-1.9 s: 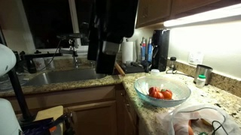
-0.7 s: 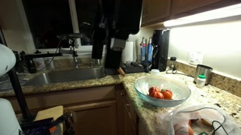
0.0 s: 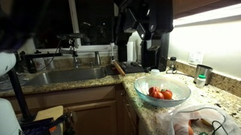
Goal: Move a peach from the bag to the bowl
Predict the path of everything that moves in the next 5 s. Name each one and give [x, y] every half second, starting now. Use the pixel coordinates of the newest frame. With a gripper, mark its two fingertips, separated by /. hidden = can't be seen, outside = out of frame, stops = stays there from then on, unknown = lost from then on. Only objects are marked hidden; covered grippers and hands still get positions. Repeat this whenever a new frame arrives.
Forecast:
gripper: [148, 66]/[123, 62] [171, 89]/[142, 78] [173, 91]/[143, 80] [183, 97]/[151, 85] [200, 96]/[163, 85] [215, 98]/[176, 87] [234, 104]/[191, 92] outside/[198, 98] outside/[198, 98] outside/[208, 106] outside/[207, 117]

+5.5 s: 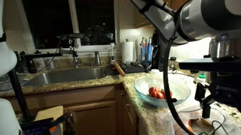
gripper: outside/[207, 119] [238, 133]/[201, 114] outside/[198, 115] outside/[195, 118] outside/[195, 120] outside/[194, 122] outside/[191, 121] outside/[190, 123] outside/[190, 121] outside/[188, 121] outside/[187, 122]

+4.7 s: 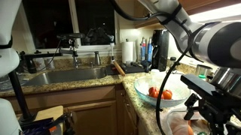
gripper: outside/[187, 121] outside/[187, 122] outside/[191, 120] outside/[194, 123] outside/[192, 128] outside/[192, 129] outside/[190, 127] outside/[190, 125] outside/[190, 125] outside/[186, 123] outside/[186, 123]

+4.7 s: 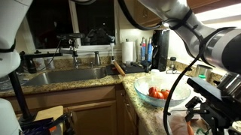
peach: [183, 131] [183, 131] [183, 131] [183, 131] [183, 131] [183, 131] [183, 132] [191, 132] [203, 129] [209, 121] [209, 117]
gripper: outside/[186, 123] outside/[187, 126] outside/[186, 124] outside/[185, 122] outside/[184, 123] outside/[179, 124] outside/[179, 128] outside/[183, 129] outside/[196, 126] [221, 129]/[202, 114] [220, 127]/[201, 113]

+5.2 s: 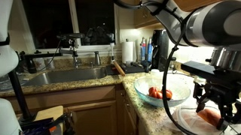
peach: [208, 118] [206, 128] [205, 130] [204, 131] [204, 132] [204, 132] [204, 132] [204, 133] [204, 133] [206, 133] [207, 133]
gripper: [219, 129]/[200, 114] [218, 133]/[198, 117] outside/[197, 114] outside/[197, 115] outside/[201, 123] outside/[199, 123] outside/[197, 120] outside/[199, 121] outside/[200, 125] outside/[199, 127] outside/[201, 132]

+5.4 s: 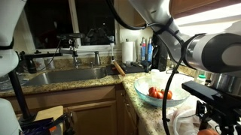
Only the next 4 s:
peach: [208, 133] [213, 127] [217, 119] [220, 112] [206, 103] [197, 98] [190, 94] [184, 91] [180, 88]
gripper: outside/[203, 133] outside/[209, 129] [238, 132]/[216, 118] [234, 119]/[212, 106] [217, 109]/[198, 98] [208, 104]/[190, 93] [199, 98]/[182, 88] [195, 96]/[179, 87] [188, 93]/[173, 84]

